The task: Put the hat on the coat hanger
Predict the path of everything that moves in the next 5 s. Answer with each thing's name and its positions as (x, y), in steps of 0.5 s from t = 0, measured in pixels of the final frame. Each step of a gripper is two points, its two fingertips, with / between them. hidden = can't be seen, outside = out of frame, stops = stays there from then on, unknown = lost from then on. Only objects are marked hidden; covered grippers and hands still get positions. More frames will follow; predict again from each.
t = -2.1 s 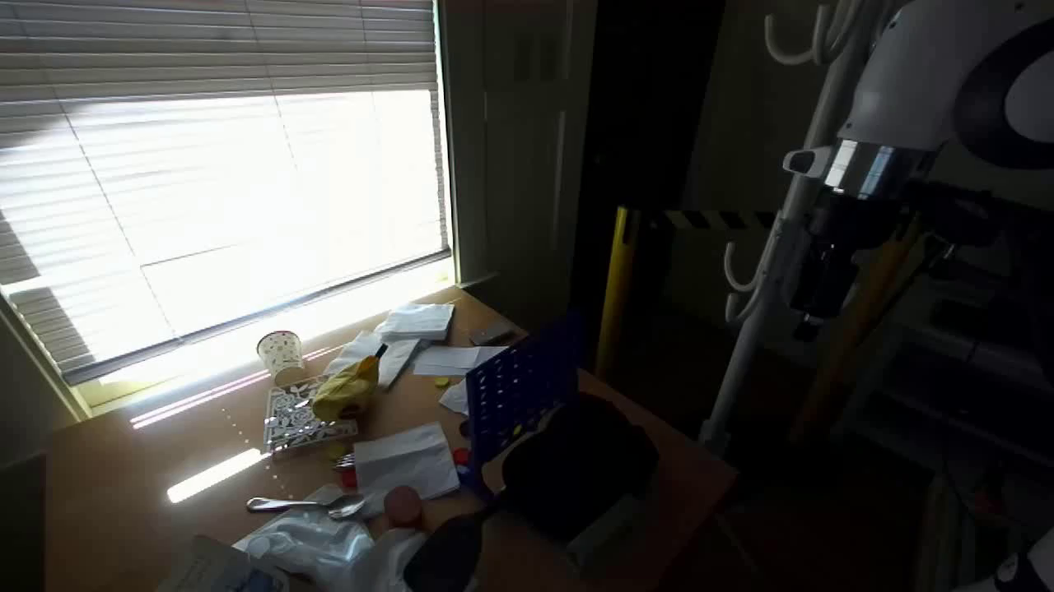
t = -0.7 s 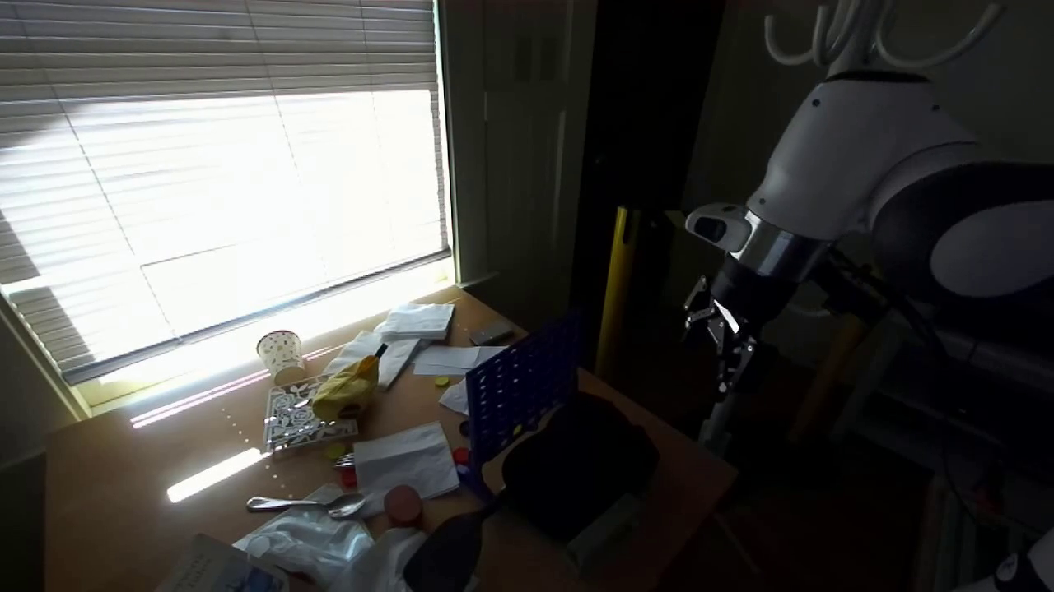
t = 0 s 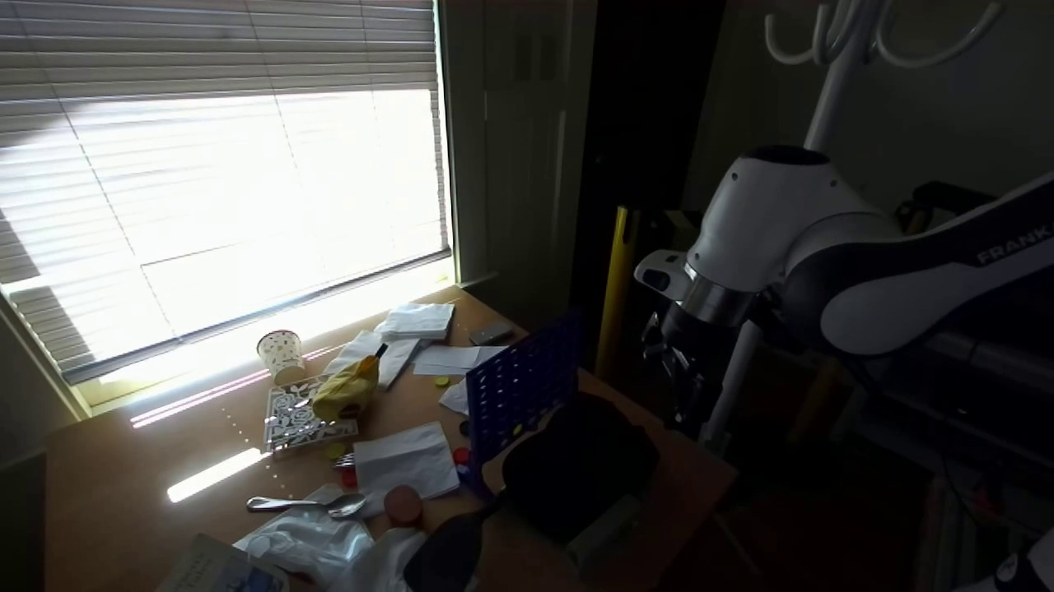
gripper: (645, 376)/(668, 424) (609, 372)/(632, 420) (593, 377)/(620, 420) (587, 383)/(620, 421) (599, 385)/(634, 420) (599, 401)/(633, 432) (602, 403)/(634, 432) (602, 403)/(635, 432) (604, 407)/(632, 432) (608, 413)/(623, 426) (609, 416)/(616, 422)

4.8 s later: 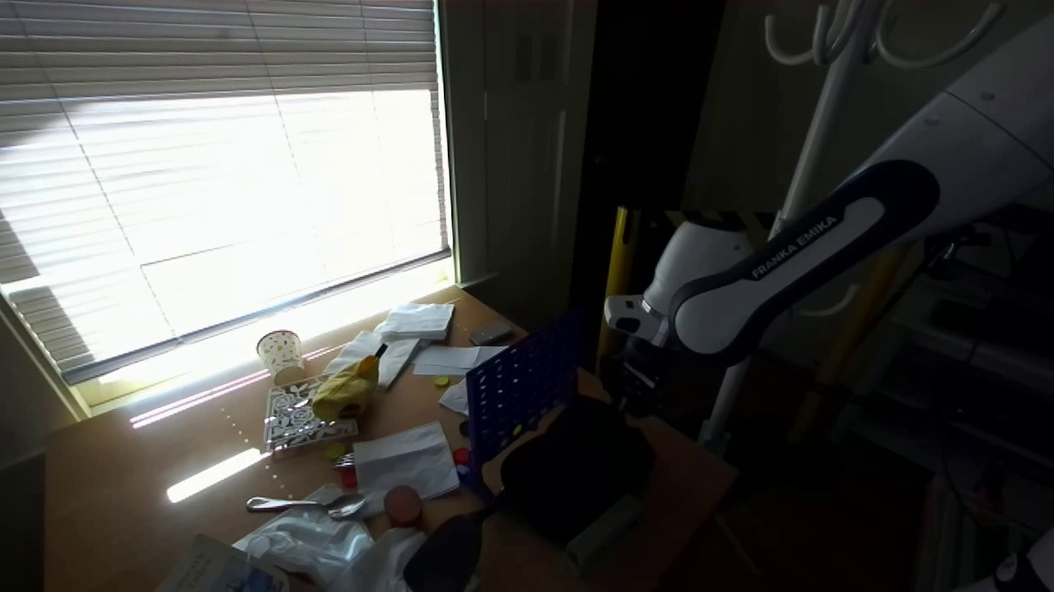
black cap: (576, 467) (583, 452) (596, 413) (624, 364) (664, 317) (671, 310) (672, 308) (680, 313) (694, 321) (697, 333) (697, 344)
gripper: (611, 417)/(618, 423) (602, 400)/(608, 406) (609, 347)/(613, 355) (632, 298)/(635, 306) (670, 248)/(675, 257) (682, 228)/(687, 237) (675, 242)/(680, 250) (677, 254)/(683, 260) (683, 266)/(689, 272) (686, 276)/(693, 281) (687, 289)/(693, 294)

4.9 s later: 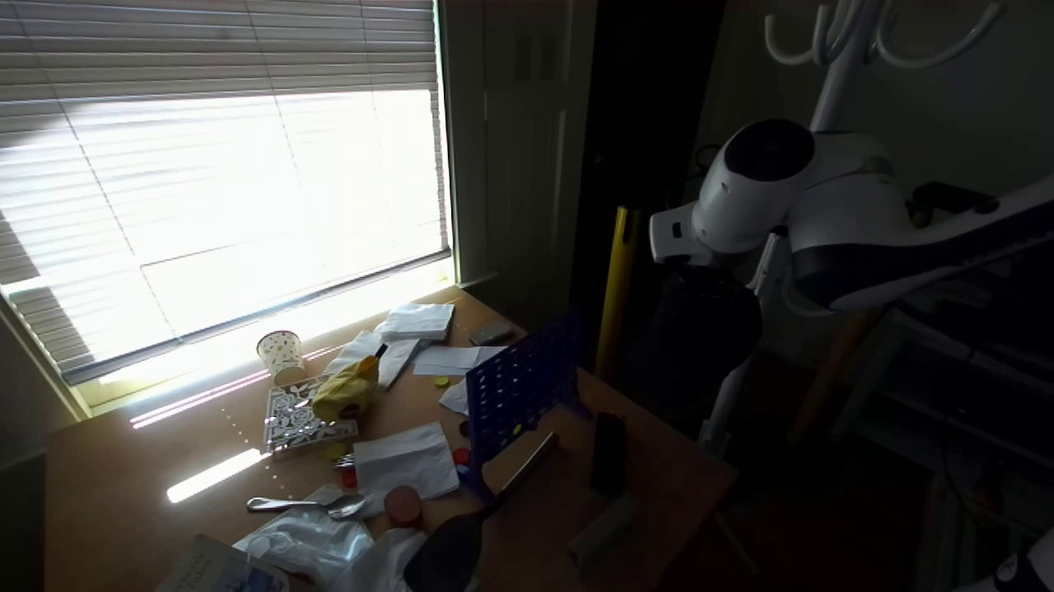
black cap: (697, 342) (697, 356) (696, 363) (693, 372) stops
gripper: (686, 287)/(693, 292) (687, 299)/(693, 303) (688, 307)/(694, 311) (684, 320)/(690, 325) (685, 324)/(696, 333) (675, 282)/(704, 311) (690, 270)/(723, 308) (689, 275)/(717, 311) (686, 281)/(714, 317) (663, 318)/(691, 353) (663, 358)/(677, 372)

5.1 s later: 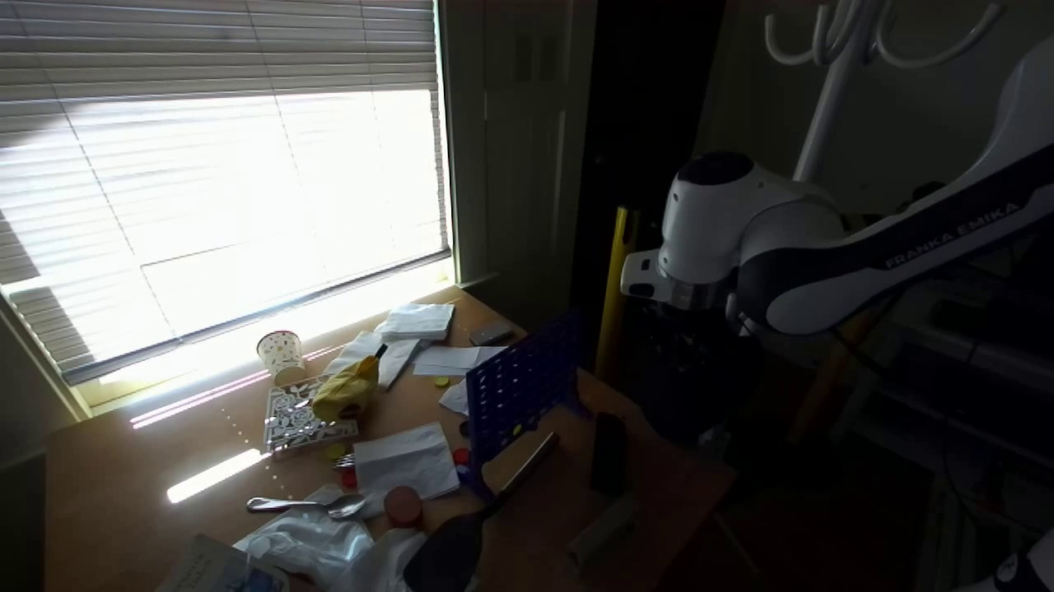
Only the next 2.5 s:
black cap: (698, 377) (698, 377) (698, 377) (709, 377) (719, 377) (726, 377)
gripper: (664, 361)/(675, 372) (675, 360)/(676, 361) (686, 371)/(687, 372) (692, 365)/(693, 366) (691, 358)/(692, 359) (687, 354)/(688, 356)

